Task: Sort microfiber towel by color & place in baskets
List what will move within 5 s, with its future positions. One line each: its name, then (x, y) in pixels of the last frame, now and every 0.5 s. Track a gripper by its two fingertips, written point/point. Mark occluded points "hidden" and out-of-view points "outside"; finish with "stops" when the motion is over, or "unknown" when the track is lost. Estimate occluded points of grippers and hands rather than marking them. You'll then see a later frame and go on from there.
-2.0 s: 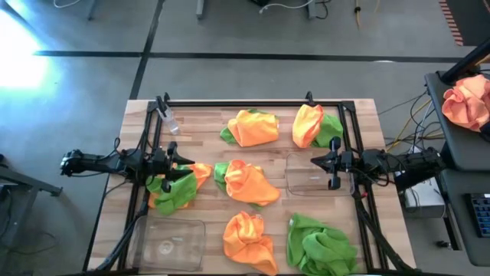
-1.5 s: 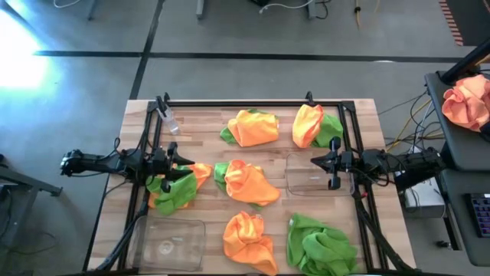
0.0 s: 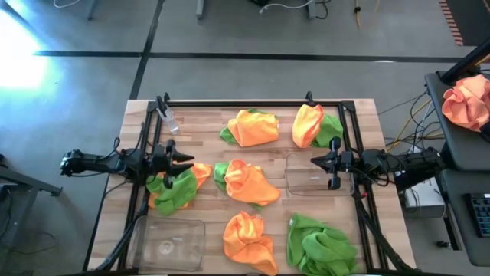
robot's left gripper: (194, 159)/(194, 164) (194, 158)/(194, 163) (194, 158)/(194, 162) (194, 159)/(193, 161) (194, 159)/(193, 161) (195, 155)/(195, 157) (196, 157)/(196, 159) (196, 156)/(196, 158) (188, 144)/(187, 147) (183, 144)/(181, 149) (186, 153)/(183, 160)
robot's right gripper: (310, 162)/(310, 161) (310, 161)/(310, 161) (310, 161)/(310, 161) (310, 161)/(310, 160) (310, 161)/(310, 160) (310, 160)/(310, 160) (311, 159)/(311, 159) (311, 158)/(311, 158) (315, 151)/(315, 151) (309, 148)/(309, 148) (308, 145)/(308, 145)

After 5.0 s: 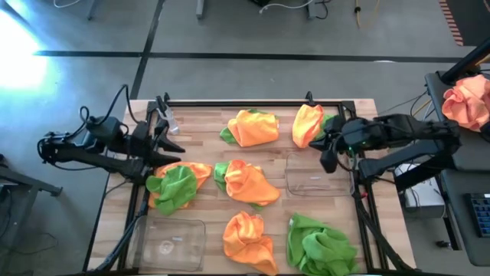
robot's left gripper: (186, 153)/(183, 160) (191, 161)/(188, 168) (198, 163)/(196, 170) (191, 171)/(186, 178) (205, 166)/(202, 173) (217, 166)/(214, 172) (228, 172)/(225, 177) (234, 165)/(232, 170) (236, 164)/(235, 169) (238, 161)/(238, 165) (236, 165)/(235, 169)

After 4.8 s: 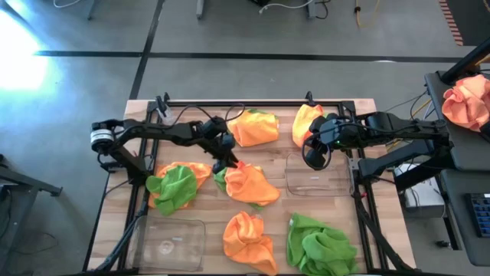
orange microfiber towel: (250, 184) (250, 184) (250, 184) (250, 185) (250, 185) (250, 185) (250, 185) (251, 184) (245, 179) (234, 177) (219, 190)
robot's left gripper: (237, 162)/(237, 167) (235, 165)/(235, 170) (235, 165)/(235, 169) (236, 171)/(235, 175) (237, 171)/(237, 175) (237, 172)/(237, 173) (242, 170)/(242, 170) (246, 165)/(246, 165) (239, 157)/(239, 157) (219, 155)/(219, 155) (207, 169)/(207, 169)
robot's right gripper: (304, 143)/(304, 142) (304, 143)/(304, 142) (304, 143)/(304, 142) (304, 143)/(304, 143) (304, 143)/(304, 143) (304, 143)/(304, 143) (304, 143)/(304, 143) (305, 146)/(305, 146) (307, 151)/(307, 150) (311, 154)/(311, 154) (312, 155)/(312, 155)

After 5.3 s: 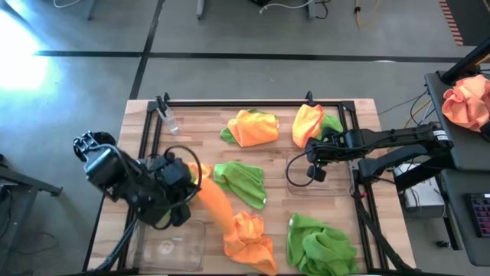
orange microfiber towel: (210, 197) (192, 218) (185, 229) (184, 230) (186, 232) stops
robot's left gripper: (200, 188)/(200, 188) (174, 221)/(174, 221) (140, 243)/(140, 243) (134, 244)/(134, 244) (145, 238)/(146, 239) (157, 232)/(159, 234) (178, 214)/(182, 219) (192, 196)/(197, 203) (211, 186)/(216, 192) (213, 173)/(215, 179) (221, 155)/(221, 160)
robot's right gripper: (311, 155)/(311, 155) (310, 155)/(310, 155) (310, 155)/(310, 155) (309, 155)/(309, 155) (309, 155)/(309, 155) (309, 155)/(309, 155) (309, 155)/(309, 155) (304, 155)/(304, 155) (300, 156)/(300, 156) (286, 153)/(286, 153) (285, 152)/(285, 152)

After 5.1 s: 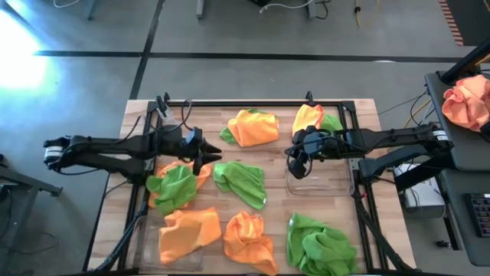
robot's left gripper: (222, 153)/(222, 158) (237, 147)/(237, 153) (247, 158)/(246, 164) (248, 137)/(249, 143) (250, 124)/(252, 130) (251, 127)/(252, 133) (251, 123)/(253, 129) (247, 126)/(249, 130) (244, 129)/(246, 134) stops
robot's right gripper: (285, 152)/(285, 152) (286, 152)/(286, 152) (288, 153)/(288, 153) (292, 154)/(292, 154) (296, 155)/(296, 155) (296, 150)/(296, 150) stops

